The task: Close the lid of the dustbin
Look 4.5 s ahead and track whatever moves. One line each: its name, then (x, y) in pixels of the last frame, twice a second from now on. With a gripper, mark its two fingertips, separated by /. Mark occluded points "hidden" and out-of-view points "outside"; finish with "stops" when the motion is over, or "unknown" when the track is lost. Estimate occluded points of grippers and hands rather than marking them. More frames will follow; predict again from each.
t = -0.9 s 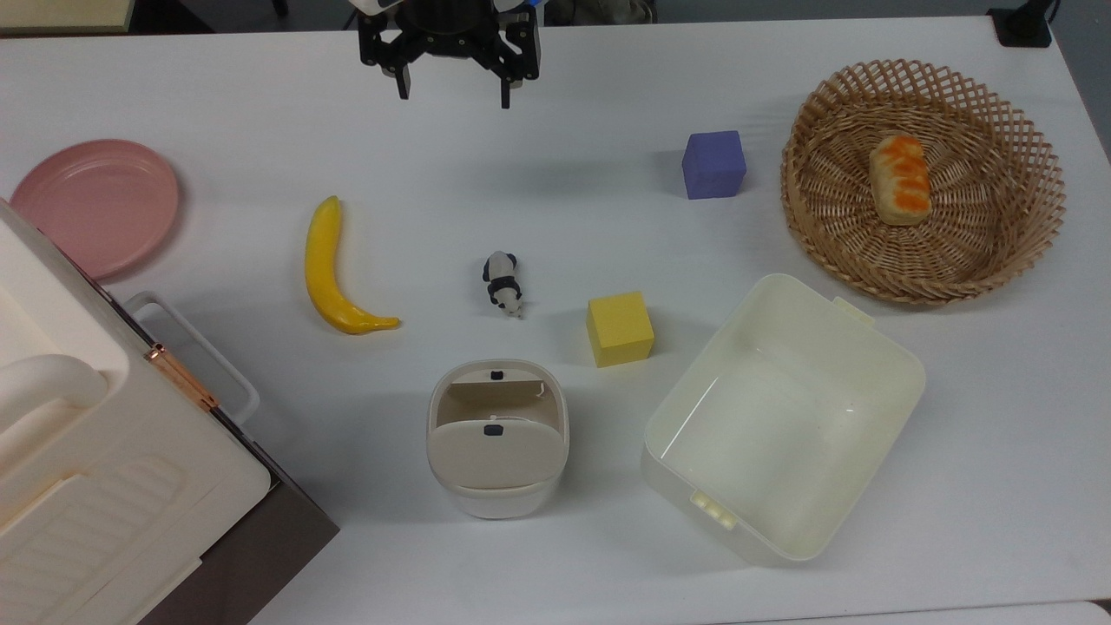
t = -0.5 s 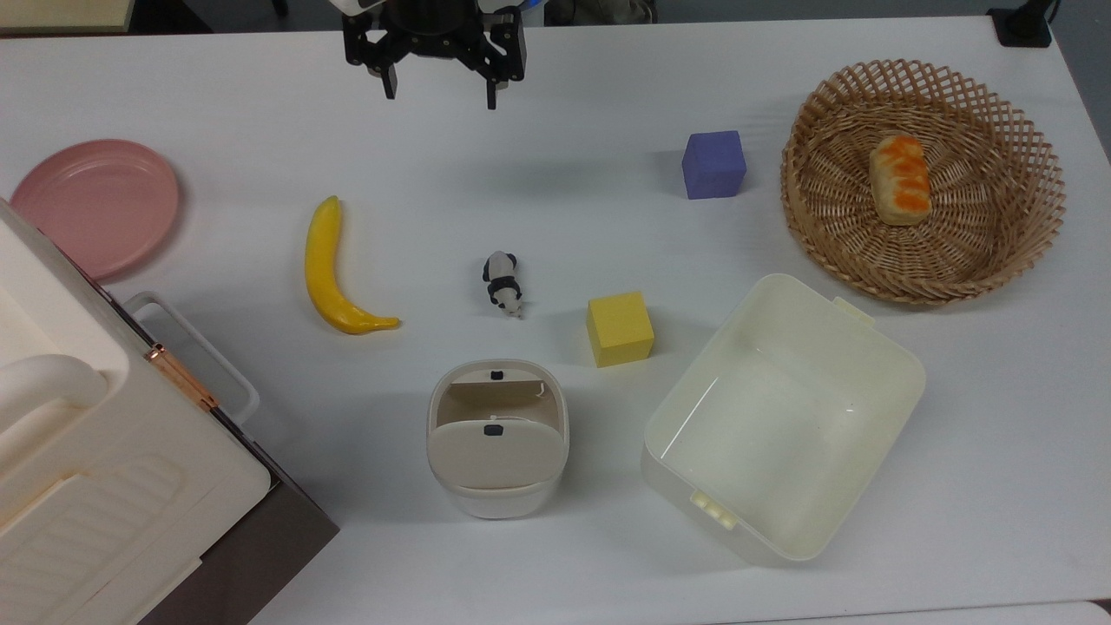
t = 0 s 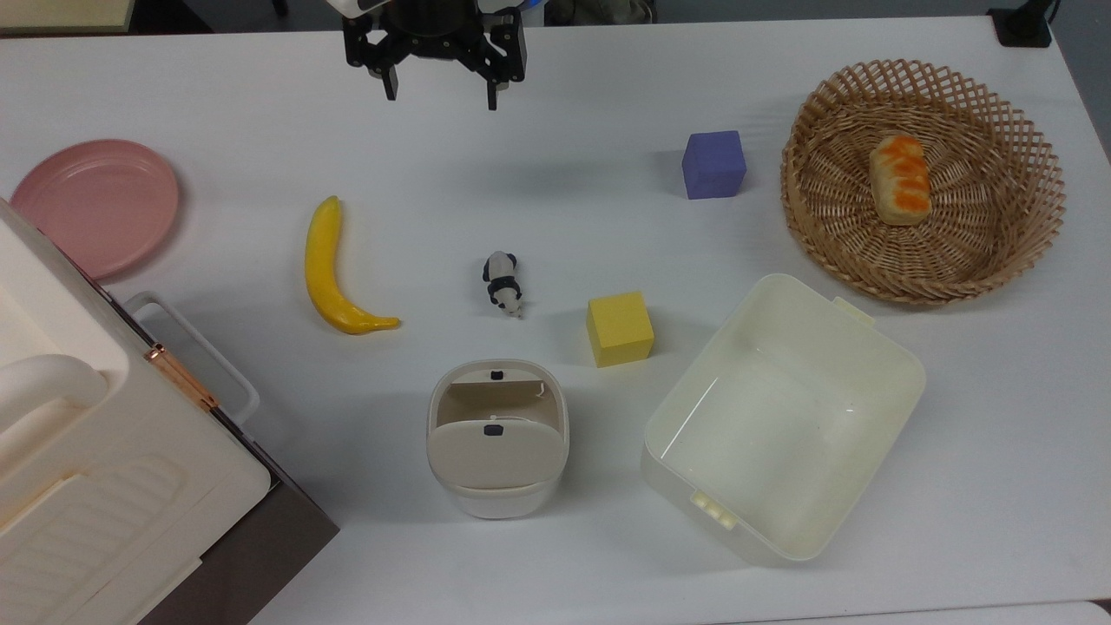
gripper: (400, 99)/(491, 107) (425, 115)/(484, 117) (461, 168)/(463, 168) (450, 273)/(452, 273) (453, 388)/(456, 389) (500, 459)/(502, 459) (495, 453)/(496, 453) (503, 424)/(504, 424) (516, 414)/(517, 414) (469, 302)/(491, 305)

